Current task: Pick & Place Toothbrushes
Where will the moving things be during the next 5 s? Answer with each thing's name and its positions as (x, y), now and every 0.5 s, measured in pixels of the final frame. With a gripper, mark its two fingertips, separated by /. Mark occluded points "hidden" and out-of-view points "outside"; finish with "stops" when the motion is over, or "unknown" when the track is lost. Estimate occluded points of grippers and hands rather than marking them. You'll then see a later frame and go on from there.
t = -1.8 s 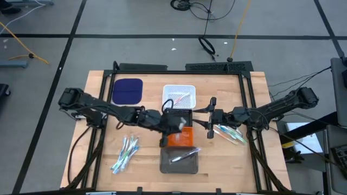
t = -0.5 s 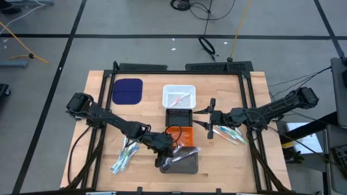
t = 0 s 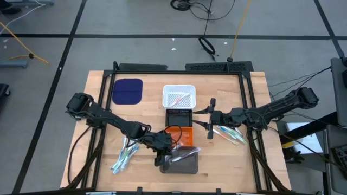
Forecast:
purple wrapped toothbrush: (128, 154) (128, 154) (128, 154) (128, 154) (128, 154) (128, 154) (128, 154) (128, 153) (128, 153) (143, 145) (160, 135)
robot's left gripper: (172, 153)/(172, 155) (173, 150)/(173, 155) (175, 145)/(175, 150) (175, 144)/(175, 149) (170, 143)/(171, 148) (144, 136)/(147, 139) (135, 137)/(138, 139) (134, 140)/(137, 142) (135, 143)/(136, 144) (141, 139)/(141, 139) (156, 125)/(156, 125)
robot's right gripper: (192, 120)/(193, 113) (192, 120)/(193, 113) (195, 124)/(195, 118) stops

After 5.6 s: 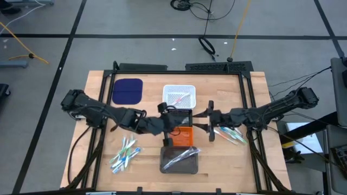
purple wrapped toothbrush: (181, 122) (184, 122) (188, 122) (188, 128) (183, 147) (180, 159) (181, 161) stops
robot's left gripper: (183, 122)/(183, 122) (190, 120)/(190, 120) (190, 119)/(190, 119) (183, 114)/(183, 119) (179, 107)/(180, 112) (177, 107)/(178, 112) stops
robot's right gripper: (192, 123)/(192, 117) (190, 122)/(190, 116) (190, 120)/(190, 119) (192, 125)/(192, 124) (190, 146)/(190, 145) (186, 155)/(186, 155) (185, 156)/(184, 156) (185, 159)/(183, 152) (191, 151)/(190, 143) (212, 138)/(213, 133) (223, 134)/(225, 130)

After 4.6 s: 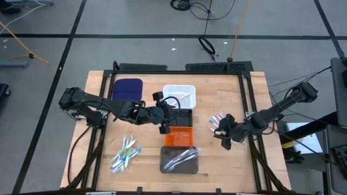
green wrapped toothbrush: (234, 134) (234, 134) (234, 134) (233, 134) (229, 130) (219, 121) (210, 114) (202, 113) (194, 112) (188, 111) (182, 110)
robot's left gripper: (176, 106)/(177, 112) (176, 106)/(177, 111) (176, 106)/(177, 111) (175, 106)/(176, 112) (174, 106)/(175, 111) (165, 100)/(166, 105) (162, 93)/(163, 97) (162, 93)/(164, 98) (170, 96)/(171, 101) (179, 104)/(180, 109) (182, 109)/(182, 110)
robot's right gripper: (215, 136)/(216, 131) (225, 133)/(227, 129) (228, 132)/(231, 128) (229, 133)/(232, 129) (231, 129)/(231, 129) (223, 123)/(223, 123) (206, 108)/(206, 108) (193, 107)/(193, 107) (185, 107)/(185, 107) (181, 106)/(181, 106) (180, 106)/(180, 106)

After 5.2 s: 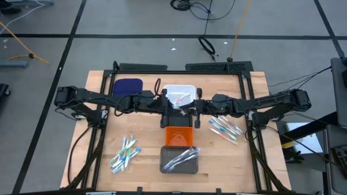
green wrapped toothbrush: (180, 109) (175, 109) (172, 109) (177, 109) (177, 109) (178, 111) (180, 114) (181, 117) stops
robot's left gripper: (181, 110)/(181, 110) (177, 110)/(177, 111) (173, 108)/(173, 108) (176, 111)/(176, 111) (174, 112)/(175, 113) (174, 114)/(174, 114) (173, 112)/(175, 116) (165, 111)/(168, 117) (144, 122)/(147, 128) (130, 135)/(135, 140) (126, 146)/(131, 151)

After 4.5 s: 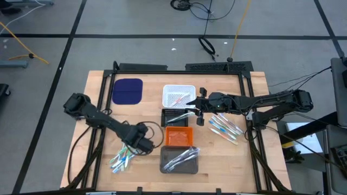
green wrapped toothbrush: (123, 152) (121, 152) (120, 152) (119, 152) (118, 152) (118, 149) (129, 137) (148, 127) (166, 117) (180, 109) (177, 111)
robot's left gripper: (130, 135)/(135, 140) (126, 146)/(131, 151) (125, 144)/(129, 150) (122, 143)/(126, 148) (120, 144)/(123, 147) (123, 141)/(123, 141) (144, 121)/(144, 122) (166, 111)/(166, 112) (173, 108)/(173, 108) (176, 109)/(176, 109) (176, 108)/(176, 109)
robot's right gripper: (186, 108)/(186, 104) (186, 108)/(186, 104) (186, 108)/(186, 104) (186, 108)/(186, 104) (186, 108)/(186, 104) (186, 108)/(186, 104) (185, 108)/(186, 104) (181, 111)/(181, 107) (177, 111)/(176, 107) (177, 109)/(177, 105) (176, 108)/(176, 107)

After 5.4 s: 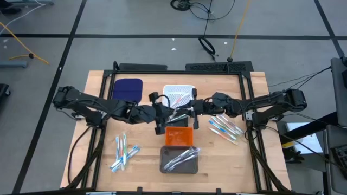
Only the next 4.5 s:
green wrapped toothbrush: (175, 113) (180, 113) (177, 115) (174, 116) (175, 118) (179, 119) stops
robot's left gripper: (172, 108)/(173, 113) (163, 101)/(165, 106) stops
robot's right gripper: (176, 110)/(176, 109) (184, 109)/(184, 108) (181, 109)/(181, 108) (176, 111)/(176, 111) (175, 114)/(176, 110) (175, 115)/(176, 107) (184, 119)/(185, 112) (205, 131)/(206, 125) (214, 136)/(215, 130) (215, 135)/(216, 129)

